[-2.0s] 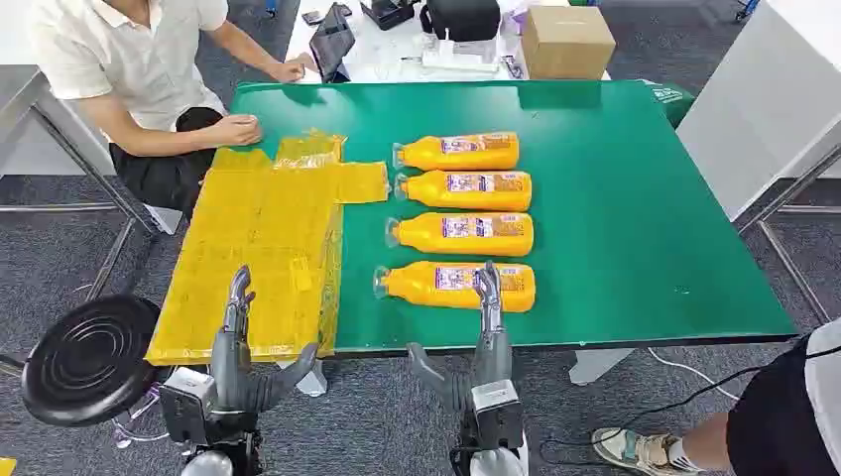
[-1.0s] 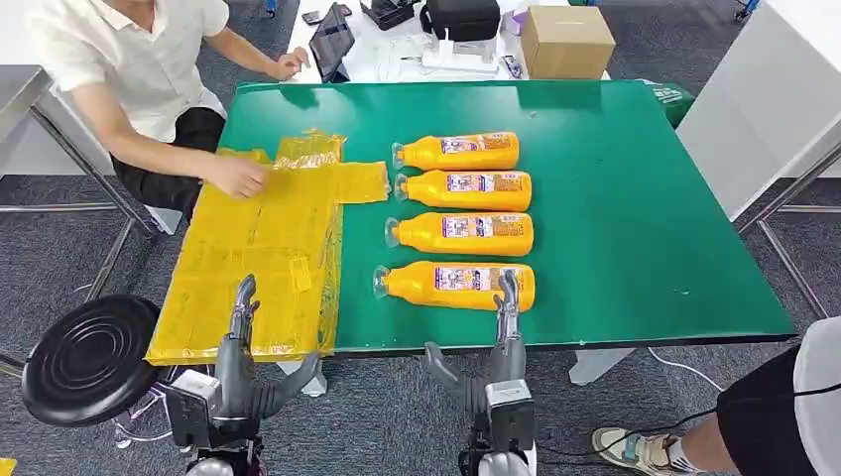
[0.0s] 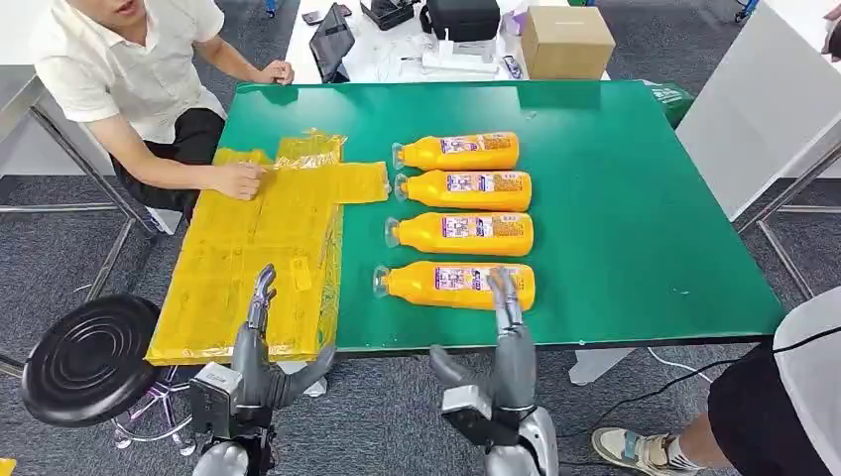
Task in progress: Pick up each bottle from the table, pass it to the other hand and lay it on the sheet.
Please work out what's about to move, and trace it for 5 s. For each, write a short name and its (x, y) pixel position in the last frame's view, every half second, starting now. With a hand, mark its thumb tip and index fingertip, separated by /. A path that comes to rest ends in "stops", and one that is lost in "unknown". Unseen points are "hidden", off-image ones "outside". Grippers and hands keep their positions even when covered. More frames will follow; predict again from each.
orange detergent bottle: (459, 285) (459, 285) (459, 285) (458, 282) (456, 273) (454, 264) (453, 258) (453, 260) (457, 259) stops
black and white handheld device: (837, 39) (823, 30) (810, 20) (813, 24) (813, 42) (813, 59) (815, 75) (812, 78) (802, 66) (796, 49) (783, 49)
left robot hand: (332, 346)/(271, 266) (336, 347)/(275, 266) (340, 348)/(280, 267) (354, 349)/(301, 261) (360, 347)/(308, 260) (365, 345)/(315, 260) (368, 343)/(319, 259) (365, 348)/(314, 264) (365, 350)/(313, 266) (369, 351)/(319, 266) (373, 350)/(325, 265)
right robot hand: (435, 348)/(493, 274) (451, 344)/(499, 272) (467, 340)/(505, 271) (475, 315)/(511, 255) (473, 304)/(502, 250) (471, 292)/(493, 246) (470, 285)/(485, 243) (473, 288)/(486, 249) (460, 313)/(488, 252) (470, 301)/(501, 251) (477, 292)/(510, 247)
standing person's hand: (839, 32)/(825, 17) (825, 29)/(803, 13) (811, 26)/(780, 10) (813, 30)/(782, 14) (810, 49)/(783, 32) (806, 68)/(784, 50) (804, 83)/(784, 66) (803, 85)/(781, 72) (788, 71)/(769, 59) (783, 56)/(766, 39) (770, 58)/(757, 36)

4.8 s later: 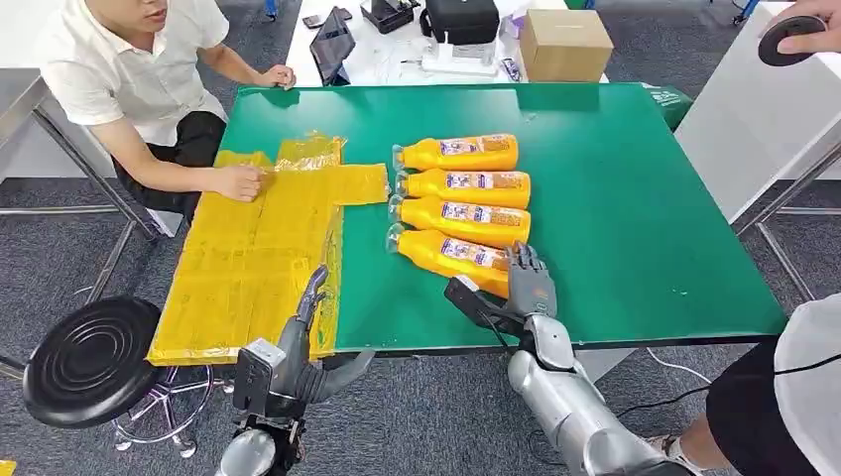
orange detergent bottle: (463, 260) (462, 260) (461, 259) (458, 258) (444, 262) (424, 262) (393, 272) (358, 285) (325, 296) (299, 303) (289, 301)
black and white handheld device: (792, 39) (769, 64) (749, 88) (744, 111) (750, 116) (798, 78) hidden hidden hidden hidden hidden
left robot hand: (372, 351)/(323, 267) (375, 347)/(328, 263) (378, 344)/(333, 259) (382, 342)/(338, 258) (380, 342)/(336, 257) (372, 340)/(327, 257) (364, 336)/(321, 262) (356, 332)/(316, 267) (349, 328)/(315, 269) (339, 325)/(315, 273) (330, 323)/(311, 278)
right robot hand: (476, 295)/(510, 250) (478, 289)/(510, 243) (479, 284)/(509, 239) (478, 284)/(503, 245) (472, 290)/(490, 252) (459, 296)/(475, 259) (433, 310)/(445, 270) (405, 327)/(411, 281) (379, 339)/(378, 290) (360, 346)/(354, 293) (349, 362)/(346, 296)
standing person's hand: (779, 47)/(765, 26) (756, 73)/(745, 50) (736, 98)/(728, 74) (732, 122)/(720, 100) (742, 122)/(724, 107) (801, 74)/(769, 91) outside outside outside outside outside

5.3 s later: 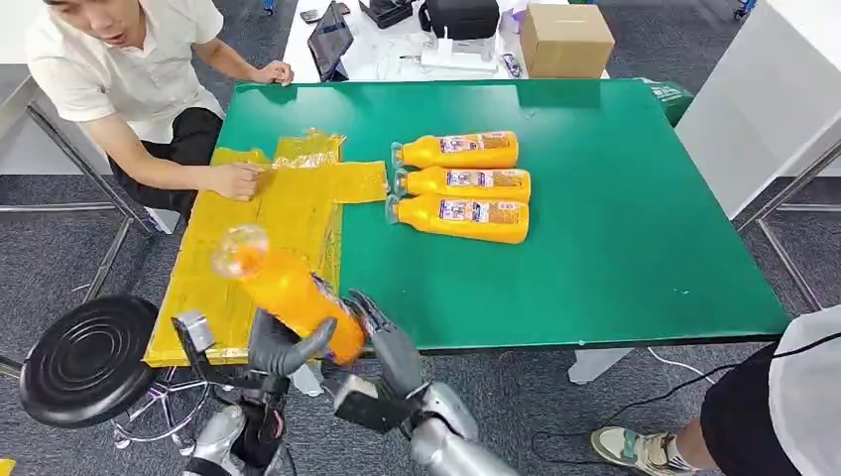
orange detergent bottle: (290, 296) (273, 258) (284, 245) (284, 270) (290, 269) (293, 270) (292, 271) (292, 271) (292, 271) (291, 271) (287, 250)
orange detergent bottle: (460, 218) (460, 218) (460, 218) (460, 218) (460, 218) (460, 218) (460, 218) (468, 242) (475, 266) (482, 277) (481, 279)
black and white handheld device: hidden (836, 138) (760, 181) (771, 175) hidden hidden hidden hidden (812, 45) (783, 70) (788, 48)
left robot hand: (331, 321)/(313, 276) (289, 287)/(242, 245) (281, 274)/(256, 225) (288, 298)/(287, 242) (293, 300)/(298, 235) (303, 298)/(307, 230) (314, 295)/(313, 225) (299, 312)/(272, 242) (284, 329)/(230, 258) (284, 336)/(227, 264) (294, 340)/(240, 269)
right robot hand: (344, 379)/(348, 297) (390, 359)/(415, 259) (402, 358)/(424, 256) (383, 368)/(397, 265) (374, 370)/(384, 272) (369, 373)/(375, 274) (367, 376)/(369, 274) (420, 355)/(439, 268) (473, 334)/(509, 262) (510, 326)/(542, 262) (499, 325)/(537, 263)
left hand of seated person: (260, 171)/(256, 185) (260, 171)/(256, 185) (261, 171)/(258, 185) (260, 171)/(256, 185) (263, 171)/(259, 185) (269, 162)/(268, 175) (276, 147)/(280, 158) (329, 202)/(344, 207) (382, 256)/(408, 257) (381, 270)/(402, 276) (324, 225)/(315, 259)
right hand of seated person: (279, 71)/(290, 75) (279, 71)/(290, 75) (279, 71)/(290, 75) (211, 36)/(211, 34) (172, 24)/(155, 15) (200, 38)/(189, 38) (223, 55)/(225, 71) (239, 68)/(241, 86) (254, 82)/(258, 101) (244, 79)/(252, 99) (231, 63)/(237, 77)
standing person's hand: outside (802, 112)/(775, 139) (696, 151)/(681, 176) (710, 148)/(696, 178) (788, 110)/(772, 141) outside outside outside (809, 58)/(781, 33) (780, 83)/(749, 59) (785, 64)/(754, 37)

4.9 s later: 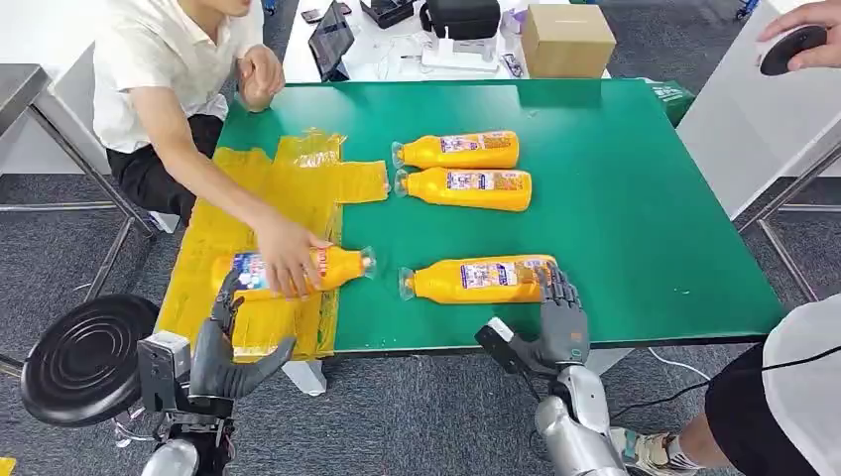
orange detergent bottle: (290, 271) (273, 166) (277, 152) (282, 141) stops
orange detergent bottle: (481, 279) (481, 279) (481, 277) (478, 277) (476, 268) (476, 263) (431, 256) (377, 266) (302, 296) (284, 288) (277, 281)
black and white handheld device: (792, 49) (771, 45) (729, 78) (715, 100) (710, 114) (749, 89) hidden hidden hidden hidden hidden
left robot hand: (292, 341)/(236, 270) (304, 338)/(252, 268) (315, 339)/(270, 268) (323, 339)/(285, 270) (330, 331)/(293, 260) (332, 330)/(297, 259) (330, 332)/(294, 265) (336, 343)/(306, 275) (338, 332)/(311, 264) (331, 313)/(312, 259) (325, 308)/(305, 257)
right robot hand: (499, 329)/(539, 268) (499, 310)/(532, 245) (497, 304)/(526, 242) (497, 301)/(522, 241) (498, 293)/(514, 247) (499, 285)/(514, 246) (463, 305)/(473, 253) (412, 315)/(420, 257) (364, 338)/(352, 277) (345, 338)/(336, 274) (333, 344)/(316, 267)
left hand of seated person: (330, 245)/(319, 280) (300, 149)/(297, 174) (296, 145)/(291, 169) (271, 197)/(264, 209) (261, 187)/(256, 201) (265, 189)/(259, 202) (258, 185)/(254, 201) stops
right hand of seated person: (246, 68)/(256, 85) (170, 43)/(160, 45) (161, 33)/(148, 29) (172, 46)/(162, 50) (183, 47)/(172, 50) (192, 74)/(189, 87) (182, 72)/(179, 89) (166, 31)/(157, 34) (174, 27)/(167, 38) (175, 36)/(169, 50) (174, 45)/(169, 60)
standing person's hand: (790, 64)/(760, 37) (766, 60)/(733, 37) (726, 93)/(696, 75) (708, 116)/(686, 99) (704, 130)/(685, 114) (752, 93)/(720, 93) (829, 57)/(807, 76) outside outside outside outside

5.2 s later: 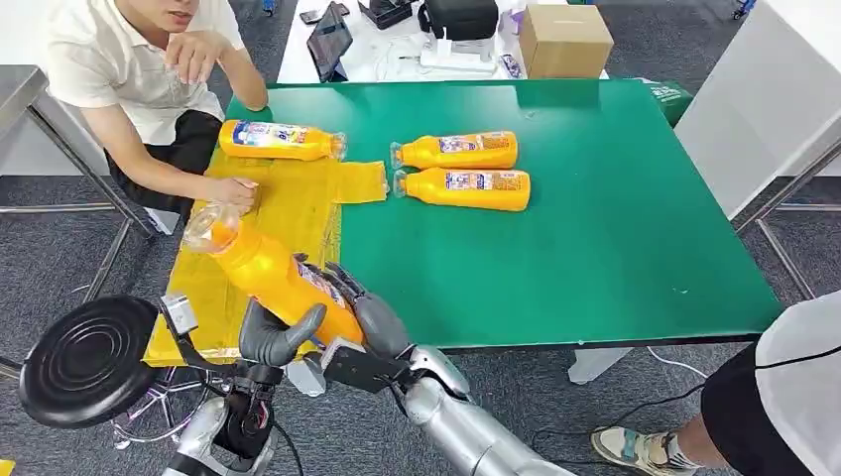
orange detergent bottle: (276, 277) (208, 258) (254, 261) (301, 264) (309, 273) (309, 280) (309, 279) (316, 263) (320, 257) (317, 274) (313, 279)
black and white handheld device: hidden hidden hidden (815, 181) (809, 184) (816, 175) (831, 146) (835, 134) hidden hidden hidden
left robot hand: (322, 308)/(301, 256) (255, 271)/(226, 237) (278, 279)/(270, 237) (300, 288)/(314, 237) (303, 300)/(323, 246) (303, 309)/(325, 251) (306, 311)/(330, 244) (315, 281)/(318, 210) (309, 253)/(285, 188) (308, 250)/(282, 183) (305, 234)/(269, 162)
right robot hand: (328, 347)/(307, 264) (359, 346)/(376, 260) (378, 336)/(394, 250) (398, 327)/(412, 239) (392, 328)/(400, 241) (383, 331)/(388, 248) (381, 333)/(386, 254) (371, 343)/(376, 257) (360, 351)/(363, 256) (355, 355)/(357, 257) (351, 371)/(354, 264)
left hand of seated person: (258, 184)/(254, 199) (258, 184)/(254, 199) (258, 184)/(254, 199) (258, 184)/(254, 199) (258, 184)/(254, 199) (258, 184)/(254, 199) (258, 184)/(254, 199) (258, 184)/(254, 199) (259, 184)/(254, 199) (260, 184)/(255, 199) (287, 165)/(284, 180)
standing person's hand: outside outside outside (754, 142)/(735, 170) (748, 154)/(733, 182) (763, 149)/(751, 177) (788, 125)/(776, 156) (795, 122)/(786, 163) outside outside outside

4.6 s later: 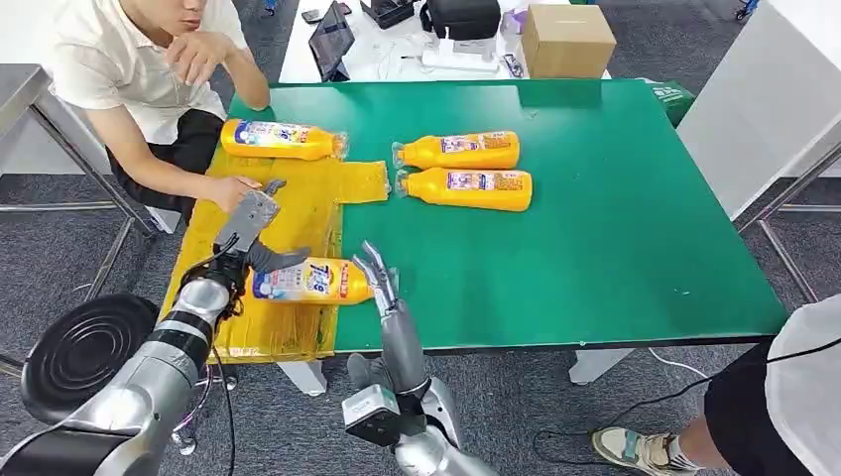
orange detergent bottle: (315, 280) (313, 279) (311, 276) (310, 274) (296, 271) (277, 209) (267, 170) stops
orange detergent bottle: (467, 189) (467, 190) (472, 196) (481, 255) (479, 281) (477, 282) (470, 274) (469, 279) (473, 273) stops
black and white handheld device: hidden hidden hidden (821, 32) (815, 18) hidden hidden (813, 54) (796, 45) (772, 69) (747, 95)
left robot hand: (309, 250)/(282, 181) (302, 233)/(263, 160) (280, 274)/(232, 210) (280, 307)/(230, 238) (284, 332)/(233, 259) (288, 339)/(238, 266) (297, 335)/(249, 261) (299, 339)/(252, 264) (309, 332)/(265, 257) (313, 327)/(271, 254) (316, 321)/(276, 251)
right robot hand: (353, 356)/(356, 258) (354, 372)/(361, 264) (398, 338)/(466, 242) (442, 341)/(472, 267) (507, 331)/(537, 270) (532, 318)/(568, 259) (514, 303)/(545, 234) (485, 314)/(507, 246) (485, 303)/(508, 241) (484, 298)/(505, 236) (481, 295)/(499, 234)
left hand of seated person: (260, 184)/(255, 199) (303, 161)/(300, 176) (418, 180)/(419, 197) (422, 244)/(414, 268) (374, 272)/(360, 291) (332, 207)/(323, 226) (261, 225)/(257, 239) (248, 232)/(242, 246) stops
right hand of seated person: (176, 47)/(168, 63) (179, 56)/(173, 74) (210, 72)/(202, 93) (225, 67)/(219, 88) (221, 60)/(214, 75) (226, 39)/(217, 49) (230, 16)/(221, 23) (219, 15)/(210, 24) stops
standing person's hand: outside outside outside (817, 47)/(791, 21) (809, 32)/(788, 9) outside outside (807, 72)/(774, 47) (785, 64)/(758, 36) (763, 89)/(734, 63) (739, 114)/(711, 91)

